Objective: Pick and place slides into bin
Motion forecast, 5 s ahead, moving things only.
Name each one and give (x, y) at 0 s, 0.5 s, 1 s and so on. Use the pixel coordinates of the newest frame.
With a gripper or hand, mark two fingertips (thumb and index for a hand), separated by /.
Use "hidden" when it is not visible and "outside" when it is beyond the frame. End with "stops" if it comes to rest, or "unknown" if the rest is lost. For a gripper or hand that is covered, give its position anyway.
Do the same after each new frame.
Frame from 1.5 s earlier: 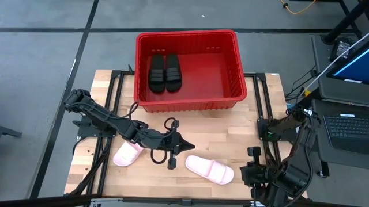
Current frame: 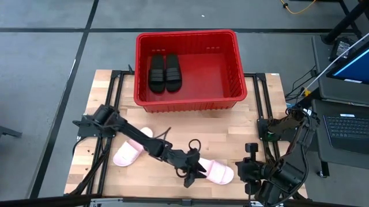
pink slide sandal: (210, 170) (210, 170) (210, 170) (210, 169) (212, 168) (215, 172) (218, 176) (206, 149) (201, 136) (198, 134) (194, 133)
robot's left gripper: (206, 172)/(206, 177) (210, 173)/(211, 177) (209, 170)/(211, 174) (209, 171)/(211, 175) (213, 177)/(214, 181) (212, 182)/(212, 183) (218, 184)/(218, 184) (210, 158)/(210, 158) (204, 145)/(204, 145) (199, 141)/(199, 141) (196, 143)/(196, 144)
robot's right gripper: (236, 164)/(236, 164) (236, 163)/(236, 163) (235, 163)/(235, 162) (235, 162)/(235, 162) (234, 162)/(234, 162) (234, 162)/(234, 162) (231, 169)/(231, 168) (229, 167)/(229, 167) (222, 155)/(221, 151) (217, 143)/(215, 138) (213, 137)/(211, 132)

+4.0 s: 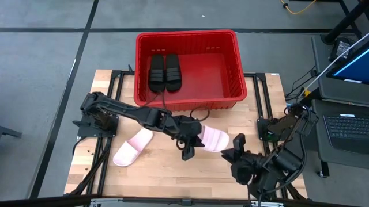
pink slide sandal: (201, 136) (198, 134) (194, 133) (191, 132) (188, 132) stops
robot's left gripper: (204, 145)/(204, 145) (199, 141)/(199, 141) (196, 143)/(196, 144) (196, 141)/(196, 141) (195, 141)/(195, 141) (195, 140)/(195, 141) (191, 139)/(191, 140) stops
robot's right gripper: (222, 155)/(221, 151) (217, 143)/(215, 138) (213, 137)/(211, 132) (209, 140)/(206, 135) (205, 134)/(205, 133) (205, 132)/(205, 132) (205, 134)/(204, 132) (205, 136)/(204, 135) (205, 138)/(203, 133) (201, 134)/(199, 129) (200, 131)/(200, 131)

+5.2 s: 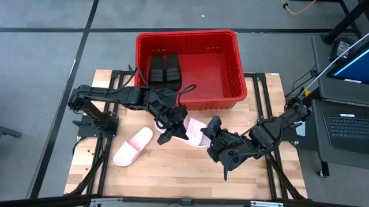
pink slide sandal: (185, 129) (194, 124) (197, 102) (200, 81) (202, 64) (201, 63) (200, 62) (198, 62) (195, 63) (194, 64) (193, 66)
human hand: outside outside outside outside outside outside outside (213, 204)/(221, 191) (208, 200)/(216, 185) stops
robot's left gripper: (188, 138)/(188, 139) (193, 125)/(192, 128) (198, 99)/(197, 104) (184, 74)/(184, 77) (175, 61)/(175, 62) (169, 54)/(169, 54) (164, 52)/(164, 52) (164, 53)/(165, 53) (164, 55)/(164, 55) (164, 58)/(164, 58) (165, 60)/(165, 60)
robot's right gripper: (201, 130)/(201, 130) (210, 125)/(210, 125) (218, 110)/(218, 110) (217, 79)/(217, 79) (209, 61)/(209, 61) (205, 58)/(205, 58) (201, 59)/(201, 59) (201, 59)/(202, 59) (197, 60)/(198, 60) (200, 62)/(200, 61) (199, 67)/(199, 66)

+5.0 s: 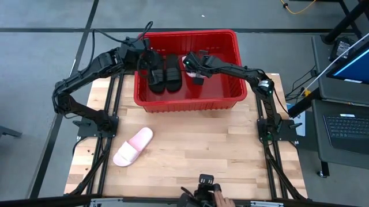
human hand: (208, 201)/(217, 186) (207, 202)/(215, 188) (206, 200)/(212, 184) (206, 200)/(212, 183) (206, 200)/(212, 182) (207, 201)/(214, 184) (206, 205)/(213, 195) outside outside outside outside
robot's left gripper: (165, 60)/(165, 60) (165, 61)/(165, 61) (168, 65)/(168, 65) (168, 66)/(168, 66) (168, 66)/(168, 66) (160, 69)/(160, 69) (149, 85)/(149, 85) (144, 99)/(143, 102) (139, 114)/(138, 119) (148, 142)/(147, 147) (139, 144)/(139, 149)
robot's right gripper: (199, 67)/(199, 66) (198, 70)/(198, 70) (195, 73)/(196, 72) (194, 74)/(195, 70) (194, 75)/(195, 69) (195, 64)/(196, 60) (193, 59)/(193, 59) (191, 71)/(191, 71) (193, 93)/(193, 93) (200, 113)/(200, 113) (200, 126)/(200, 126)

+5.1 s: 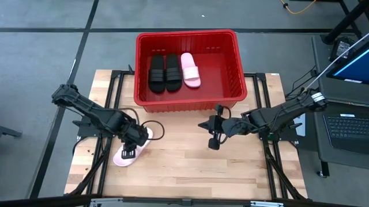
pink slide sandal: (133, 147) (133, 147) (133, 147) (132, 148) (130, 150) (133, 150) (141, 145) (150, 137) (161, 119) (165, 110) (164, 109)
robot's left gripper: (135, 143)/(135, 148) (133, 143)/(132, 148) (130, 145)/(129, 149) (131, 145)/(129, 149) (127, 150)/(125, 153) (127, 153)/(127, 153) (136, 155)/(136, 155) (149, 144)/(149, 144) (163, 123)/(163, 123) (164, 110)/(164, 110) (163, 110)/(163, 110)
robot's right gripper: (198, 126)/(198, 126) (194, 124)/(194, 124) (193, 124)/(193, 124) (192, 124)/(192, 123) (192, 123)/(192, 123) (191, 123)/(191, 123) (192, 124)/(192, 124) (191, 122)/(191, 122) (185, 122)/(185, 122) (175, 121)/(175, 119) (173, 123)/(170, 117)

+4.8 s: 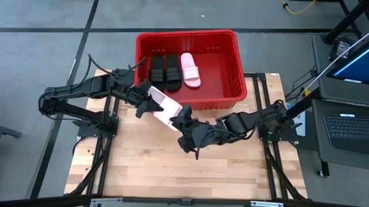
pink slide sandal: (165, 109) (163, 109) (163, 109) (162, 109) (161, 109) (161, 109) (168, 109) (184, 100) (198, 85) (208, 68) (211, 62)
robot's left gripper: (163, 109)/(163, 109) (161, 109)/(161, 109) (161, 109)/(161, 109) (160, 108)/(160, 109) (160, 109)/(160, 110) (160, 108)/(160, 108) (162, 105)/(161, 107) (164, 84)/(164, 88) (165, 83)/(165, 83) (164, 81)/(164, 81) (163, 79)/(163, 79)
robot's right gripper: (172, 124)/(170, 119) (174, 123)/(172, 118) (172, 119)/(169, 114) (170, 113)/(167, 109) (169, 111)/(166, 108) (168, 110)/(167, 110) (172, 109)/(172, 109) (190, 106)/(190, 106) (204, 83)/(204, 82) (212, 61)/(212, 61) (209, 59)/(210, 59)

